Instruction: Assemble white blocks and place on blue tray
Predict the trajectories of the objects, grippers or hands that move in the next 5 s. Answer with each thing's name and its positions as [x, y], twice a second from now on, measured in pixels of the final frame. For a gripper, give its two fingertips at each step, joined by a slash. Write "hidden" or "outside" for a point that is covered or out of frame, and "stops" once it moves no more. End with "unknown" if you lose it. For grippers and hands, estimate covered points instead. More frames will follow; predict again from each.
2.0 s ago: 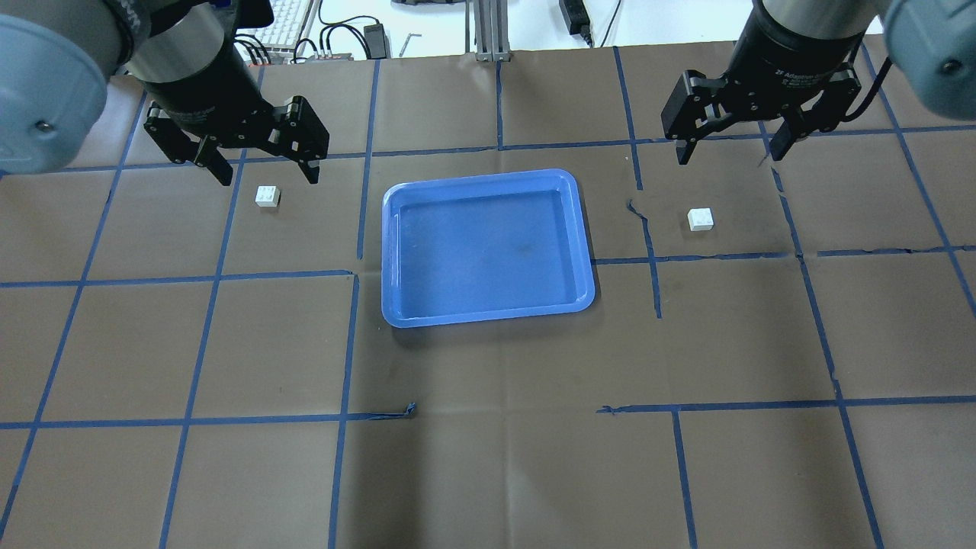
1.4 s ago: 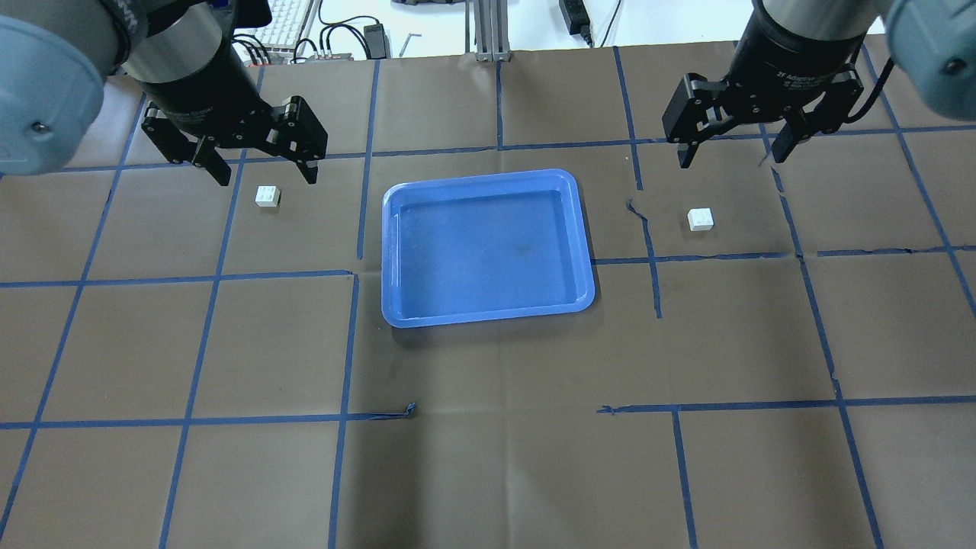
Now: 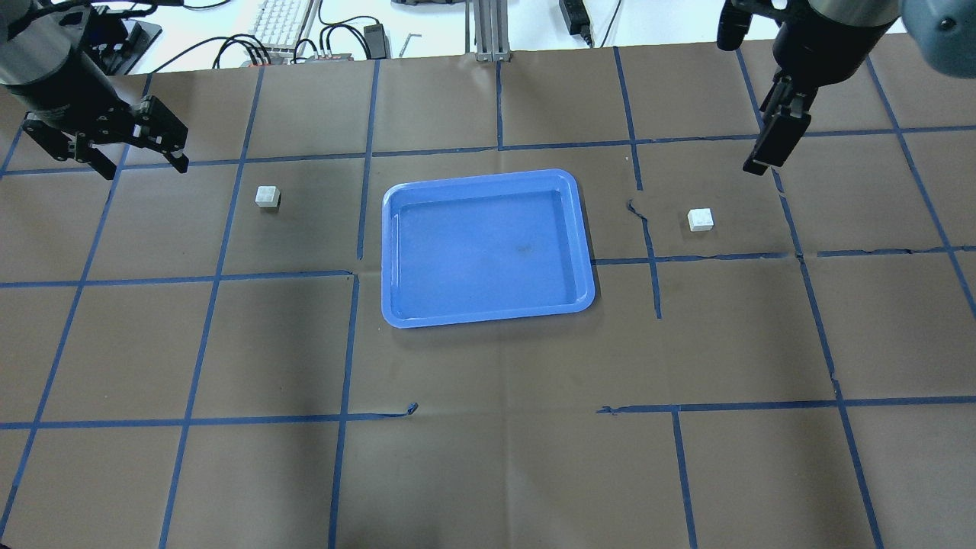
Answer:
white block: [267, 197] [267, 197] [267, 197] [265, 197] [264, 198] [269, 187] hidden [427, 204] [449, 230] [471, 257] [471, 259]
white block: [700, 220] [700, 220] [700, 220] [700, 220] [700, 220] [700, 220] [700, 220] [700, 220] [702, 217] [707, 209] [718, 180]
robot's left gripper: [123, 179]/[189, 171] [178, 183]/[231, 181] [229, 189]/[273, 189] [244, 192]/[285, 193] [261, 201]/[280, 201] [267, 191]/[283, 193] [344, 167]/[357, 177] [426, 193]/[429, 210] [462, 241]/[462, 258] [475, 252]/[475, 269] [476, 251]/[476, 274]
robot's right gripper: [751, 170]/[769, 116] [793, 132]/[777, 78] [770, 128]/[752, 79] [743, 170]/[728, 124] [724, 213]/[712, 167] [722, 235]/[710, 190] [718, 247]/[705, 202] [715, 244]/[704, 206] [709, 234]/[703, 216] [715, 216]/[710, 198] [726, 189]/[722, 170]

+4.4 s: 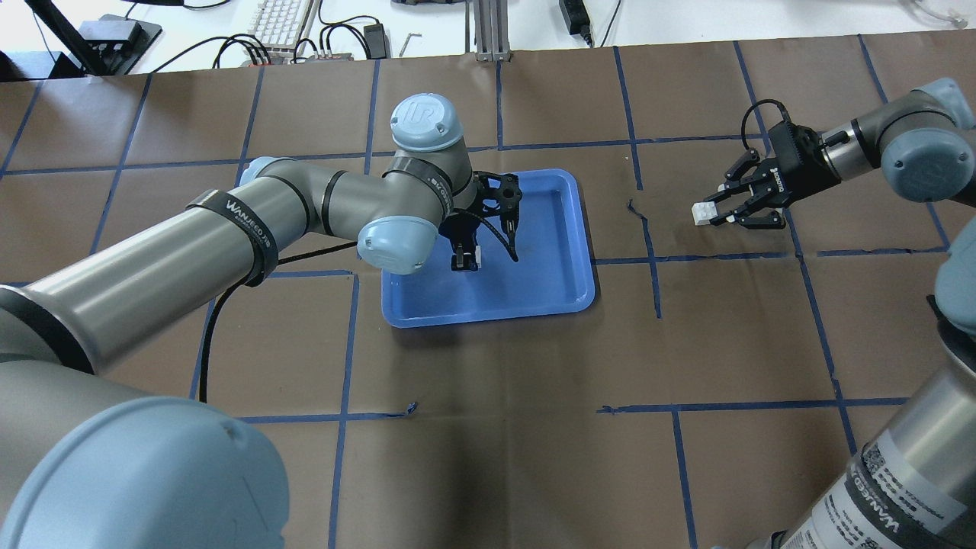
white block: [705, 214] [718, 181] [715, 181] [668, 194] [611, 207] [542, 217] [506, 232] [501, 243] [495, 252] [491, 258] [491, 259]
robot's left gripper: [475, 252]/[474, 269] [476, 253]/[476, 273] [471, 230]/[472, 276] [434, 217]/[435, 267] [347, 228]/[347, 282] [277, 211]/[279, 265] [257, 195]/[262, 251] [252, 176]/[259, 234] [233, 148]/[259, 205] [209, 126]/[256, 175] [183, 123]/[246, 158]
robot's right gripper: [713, 221]/[708, 204] [725, 190]/[722, 171] [723, 192]/[719, 173] [690, 207]/[686, 188] [619, 219]/[617, 200] [541, 227]/[542, 208] [512, 242]/[513, 223] [508, 253]/[509, 235] [499, 264]/[500, 246] stops

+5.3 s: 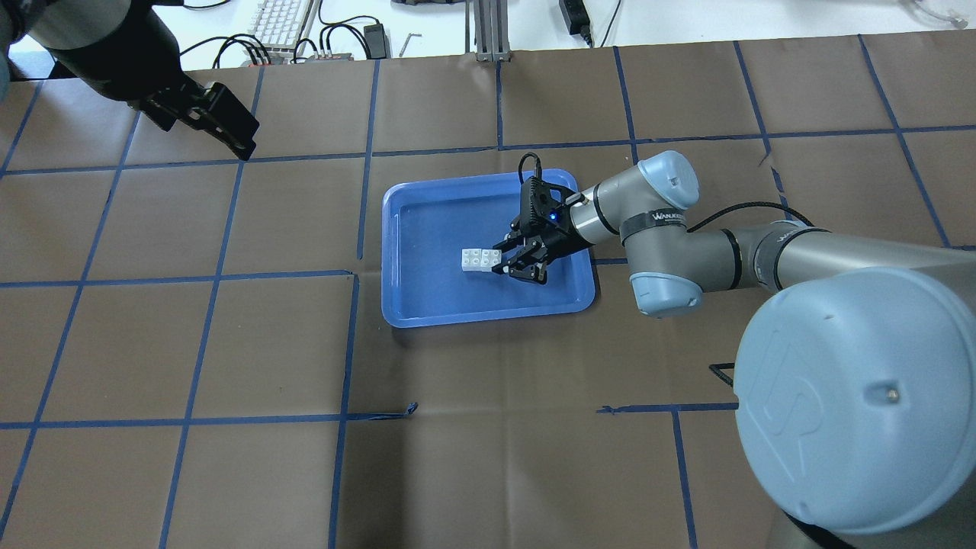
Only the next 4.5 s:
robot's left gripper: [180, 130]/[251, 155] [188, 153]/[265, 159] [212, 170]/[289, 177] [232, 172]/[308, 179] [232, 182]/[311, 180] [229, 187]/[308, 183] [229, 197]/[308, 194] [227, 204]/[306, 201] [219, 199]/[299, 194] [217, 198]/[297, 193]
robot's right gripper: [497, 270]/[498, 252] [496, 269]/[497, 251] [497, 269]/[498, 252] [497, 273]/[499, 248] [498, 272]/[502, 234] [514, 232]/[530, 189] [566, 221]/[595, 183] [606, 206]/[655, 179] [664, 199]/[733, 184] [676, 192]/[757, 183]

